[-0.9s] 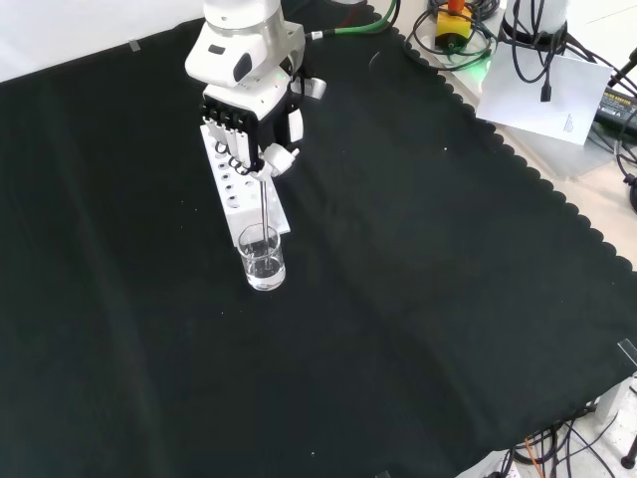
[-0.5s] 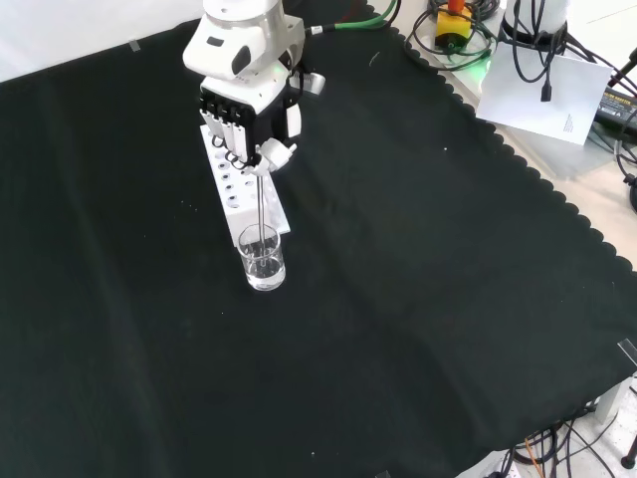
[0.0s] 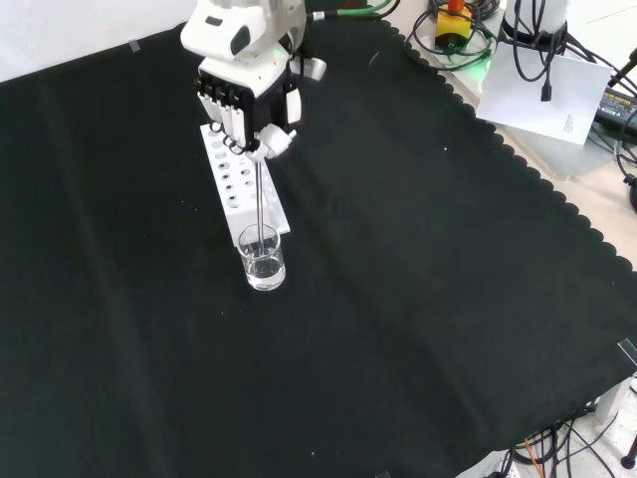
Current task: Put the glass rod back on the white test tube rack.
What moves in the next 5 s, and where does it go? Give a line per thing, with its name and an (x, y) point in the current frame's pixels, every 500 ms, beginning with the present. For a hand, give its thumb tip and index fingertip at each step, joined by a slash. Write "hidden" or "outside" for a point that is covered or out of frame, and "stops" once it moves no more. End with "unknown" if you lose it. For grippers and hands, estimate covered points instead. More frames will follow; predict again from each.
glass rod: (260, 200) (256, 173) (253, 146) (249, 123) (247, 118) (248, 124) (250, 136) (250, 145) (251, 157) (249, 164) (248, 169)
white five-fingered robot hand: (263, 152)/(253, 156) (261, 124)/(250, 127) (258, 95)/(247, 98) (256, 71)/(244, 73) (253, 67)/(241, 69) (254, 72)/(242, 75) (254, 86)/(242, 89) (253, 97)/(241, 100) (254, 111)/(242, 115) (251, 122)/(240, 126) (250, 132)/(239, 136)

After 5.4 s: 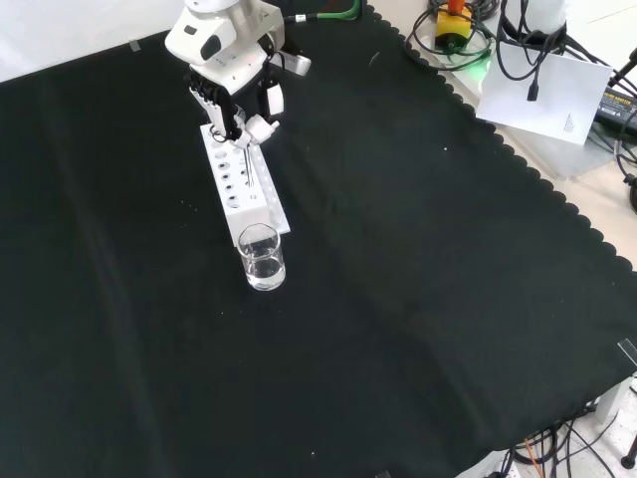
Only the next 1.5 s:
white five-fingered robot hand: (251, 138)/(240, 142) (248, 132)/(227, 140) (244, 126)/(215, 138) (242, 122)/(205, 136)

